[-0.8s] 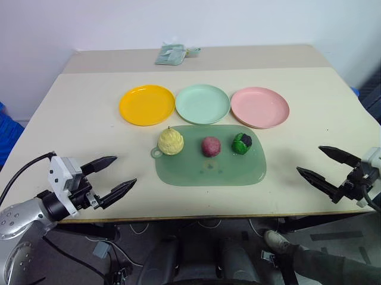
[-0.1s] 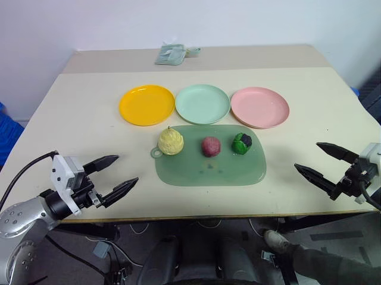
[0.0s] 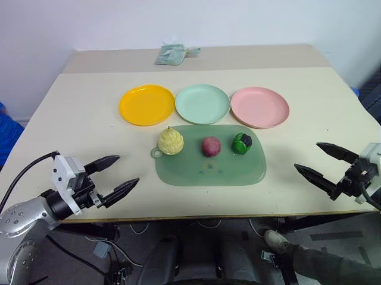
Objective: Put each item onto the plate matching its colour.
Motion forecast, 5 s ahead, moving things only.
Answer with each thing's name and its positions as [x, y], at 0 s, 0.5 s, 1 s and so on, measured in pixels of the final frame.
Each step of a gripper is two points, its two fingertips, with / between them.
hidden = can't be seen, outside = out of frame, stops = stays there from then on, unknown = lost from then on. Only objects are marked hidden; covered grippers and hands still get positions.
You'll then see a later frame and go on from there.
pale yellow pear: [171, 141] [171, 141] [171, 141] [171, 141] [171, 141] [151, 103] [143, 100] [143, 103] stops
left gripper: [120, 156]/[140, 178] [126, 144]/[148, 160] [143, 135]/[166, 146] [158, 129]/[181, 138] [164, 127]/[182, 134] [142, 90]/[159, 94] [133, 87]/[150, 90] [128, 83]/[153, 84] [133, 113]/[155, 126] [127, 159]/[136, 189] [127, 166]/[134, 198]
right gripper: [294, 164]/[316, 144] [265, 158]/[283, 134] [245, 156]/[260, 128] [240, 154]/[256, 127] [240, 155]/[257, 129] [238, 147]/[256, 120] [231, 132]/[252, 106] [229, 127]/[252, 102] [221, 134]/[242, 108] [202, 142]/[218, 119] [201, 151]/[213, 131]

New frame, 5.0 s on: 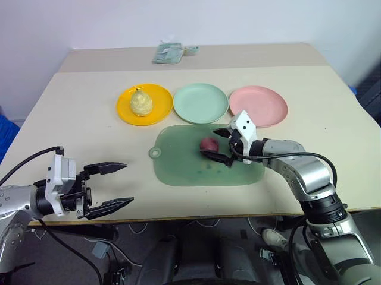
pale yellow pear: [141, 103] [139, 104] [138, 104] [133, 105] [136, 105] [137, 104] [138, 104] [137, 104] [136, 104] [135, 105] [139, 104]
dark red round fruit: [209, 147] [209, 140] [218, 97] [255, 88] [256, 101] [264, 107] [267, 109] [267, 109] [265, 109] [264, 109] [270, 109]
green fruit with black patch: [240, 143] hidden [241, 141] [238, 141] [239, 141] [240, 141] [240, 141] [238, 137] [219, 116] [201, 103] [203, 106]
left gripper: [127, 166]/[134, 198] [129, 166]/[137, 198] [132, 163]/[143, 194] [143, 151]/[159, 180] [147, 147]/[165, 175] [152, 150]/[166, 179] [153, 154]/[165, 185] [150, 155]/[164, 185] [144, 151]/[164, 176] [139, 147]/[163, 168] [142, 139]/[167, 159]
right gripper: [201, 151]/[213, 131] [200, 146]/[211, 129] [209, 105]/[221, 88] [245, 90]/[258, 80] [238, 98]/[256, 87] [239, 118]/[258, 104] [234, 135]/[249, 122] [223, 139]/[235, 128] [206, 119]/[218, 108] [189, 105]/[203, 94] [202, 110]/[220, 94]

